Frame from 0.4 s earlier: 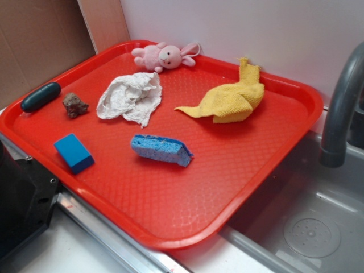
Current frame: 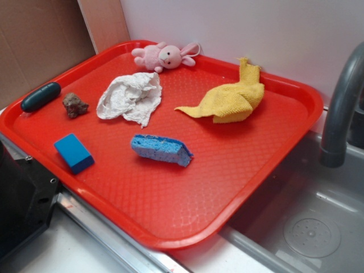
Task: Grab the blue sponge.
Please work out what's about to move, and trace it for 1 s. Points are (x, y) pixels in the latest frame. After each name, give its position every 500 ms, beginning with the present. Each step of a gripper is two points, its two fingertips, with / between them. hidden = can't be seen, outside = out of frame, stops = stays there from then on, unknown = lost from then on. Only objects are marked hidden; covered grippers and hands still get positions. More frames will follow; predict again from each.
robot's right gripper: outside (107, 68)/(118, 103) (153, 114)/(148, 150)

